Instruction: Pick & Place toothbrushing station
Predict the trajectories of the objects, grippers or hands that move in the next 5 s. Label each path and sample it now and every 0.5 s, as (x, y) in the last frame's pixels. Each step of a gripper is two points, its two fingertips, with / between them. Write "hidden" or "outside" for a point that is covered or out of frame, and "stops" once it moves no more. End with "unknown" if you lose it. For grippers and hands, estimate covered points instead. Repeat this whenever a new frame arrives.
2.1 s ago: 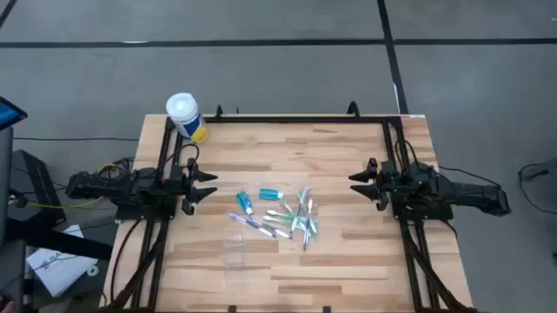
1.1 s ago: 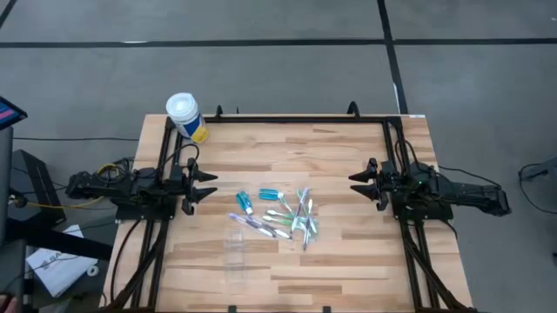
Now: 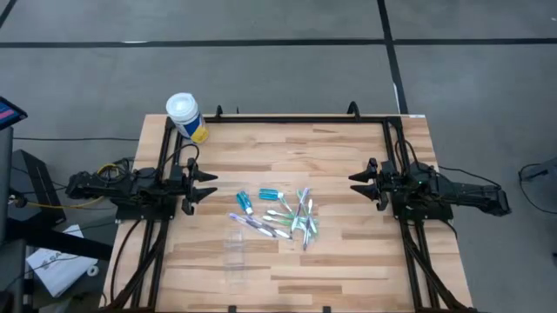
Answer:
robot's left gripper: (218, 178)/(218, 189) (218, 178)/(218, 189) (218, 178)/(218, 189) (218, 178)/(218, 189) (218, 177)/(218, 187) (218, 174)/(218, 186) (214, 170)/(214, 182) (205, 161)/(202, 169) (212, 155)/(211, 161) (203, 138)/(199, 145) (208, 130)/(204, 137)
robot's right gripper: (350, 186)/(349, 178) (350, 186)/(349, 178) (350, 186)/(349, 178) (350, 186)/(349, 178) (350, 186)/(349, 178) (350, 186)/(349, 178) (351, 185)/(349, 176) (374, 161)/(371, 153) (387, 145)/(383, 138) (391, 126)/(388, 125) (402, 130)/(395, 127)

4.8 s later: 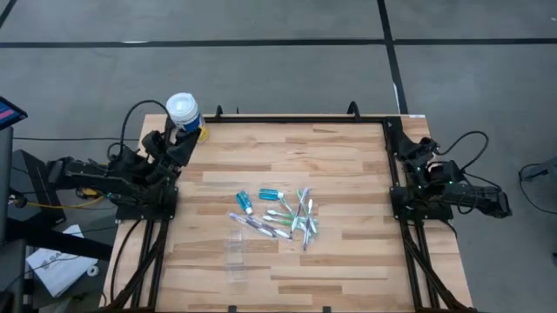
small teal mouthwash bottle: (271, 195) (271, 195) (271, 195) (271, 195) (271, 195) (270, 193) (268, 186) (265, 188) (260, 189) (259, 186) hidden
wrapped purple toothbrush: (308, 224) (308, 224) (308, 224) (308, 224) (308, 223) (309, 218) (305, 212) stops
robot's left gripper: (202, 130)/(199, 138) (227, 128)/(225, 135) (266, 180)/(264, 187) (280, 183)/(277, 193) (284, 189)/(282, 198) (282, 193)/(280, 202) (278, 185)/(278, 190) (277, 186)/(276, 195) (271, 186)/(270, 195) (271, 186)/(271, 189) (285, 111)/(287, 114)
robot's right gripper: (396, 128)/(390, 127) (413, 114)/(408, 108) (377, 92)/(383, 84) (392, 86)/(398, 78) (390, 87)/(395, 79) (390, 87)/(395, 79) (390, 87)/(395, 79) (394, 86)/(399, 78) (399, 86)/(405, 77) stops

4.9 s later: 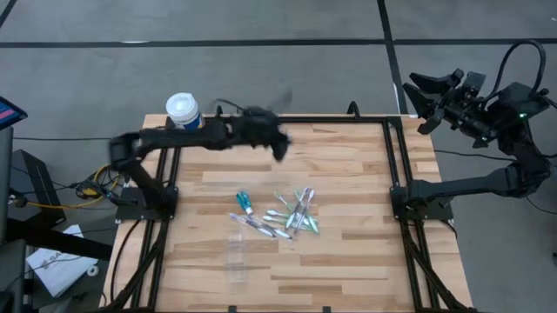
small teal mouthwash bottle: hidden hidden (245, 227) (235, 256) stops
robot's left gripper: (292, 135)/(294, 138) (232, 128)/(235, 133) (255, 220)/(258, 225) (239, 244)/(242, 249) (234, 237)/(236, 242) (231, 233)/(235, 243) (235, 237)/(241, 251) (229, 179)/(235, 191) (247, 189)/(247, 197) (240, 198)/(236, 205) (251, 204)/(246, 210)
robot's right gripper: (400, 85)/(406, 76) (400, 91)/(404, 81) (364, 109)/(367, 101) (325, 144)/(327, 134) (318, 173)/(320, 161) (318, 176)/(321, 164) (319, 176)/(321, 163) (343, 144)/(347, 129) (370, 109)/(376, 94) (380, 94)/(386, 79) (367, 97)/(373, 83)

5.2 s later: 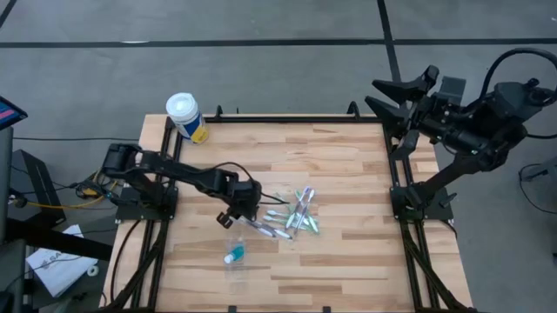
small teal mouthwash bottle: hidden hidden hidden hidden (248, 164) (246, 217) (242, 248) (235, 246) (235, 244) (238, 246) (240, 248)
robot's left gripper: (252, 208)/(247, 213) (254, 209)/(249, 215) (253, 205)/(250, 209) (272, 169)/(272, 174) (234, 145)/(235, 150) (252, 221)/(254, 226) (249, 244)/(251, 249) (235, 232)/(237, 236) (238, 236)/(239, 240) (240, 240)/(241, 245) (239, 233)/(244, 248)
robot's right gripper: (366, 98)/(373, 83) (366, 99)/(372, 84) (364, 101)/(371, 86) (369, 98)/(375, 83) (378, 98)/(383, 82) (355, 127)/(358, 111) (322, 163)/(324, 146) (327, 177)/(327, 160) (327, 177)/(328, 160) (328, 179)/(328, 162) (329, 182)/(329, 165)

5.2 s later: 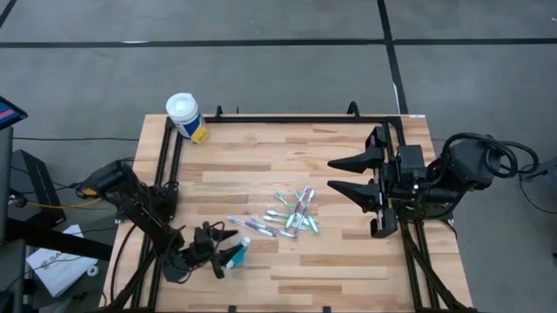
small teal mouthwash bottle: (241, 249) (241, 249) (241, 249) (241, 249) (241, 249) (241, 249) (240, 252) (239, 258) stops
robot's left gripper: (239, 233)/(243, 246) (256, 224)/(257, 230) (263, 217)/(263, 217) (246, 216)/(246, 216) (251, 224)/(251, 224) (251, 229)/(251, 229) (256, 240)/(256, 240) (246, 257)/(246, 257) (252, 247)/(252, 247) (236, 185)/(236, 186) (229, 191)/(231, 199)
robot's right gripper: (329, 182)/(329, 165) (323, 191)/(322, 174) (322, 173)/(323, 171) (310, 221)/(310, 221) (289, 223)/(289, 223) (287, 225)/(287, 225) (285, 227)/(285, 227) (284, 230)/(284, 230) (284, 230)/(284, 230) (300, 164)/(300, 164) (331, 118)/(332, 116)

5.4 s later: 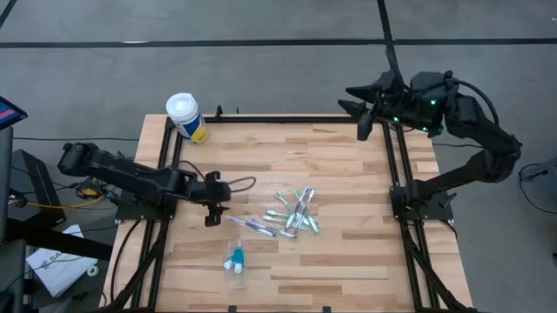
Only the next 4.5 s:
wrapped purple toothbrush: (252, 226) (256, 228) (257, 229) (259, 228) (253, 215) (231, 200) (221, 216) (216, 235) (211, 244) (217, 238)
wrapped purple toothbrush: (272, 229) (272, 229) (272, 229) (272, 226) (272, 217) (272, 209) stops
robot's left gripper: (230, 197)/(230, 208) (234, 207)/(231, 218) (235, 216)/(233, 224) (239, 230)/(237, 234) (228, 210)/(228, 210) (194, 198)/(194, 198) (192, 209)/(192, 209) (178, 238)/(178, 238) (168, 248)/(168, 248) (182, 240)/(182, 240)
robot's right gripper: (338, 101)/(345, 91) (322, 97)/(329, 89) (321, 97)/(327, 89) (320, 99)/(326, 91) (322, 94)/(326, 88) (319, 91)/(323, 84) (318, 95)/(321, 87) (316, 100)/(319, 91) stops

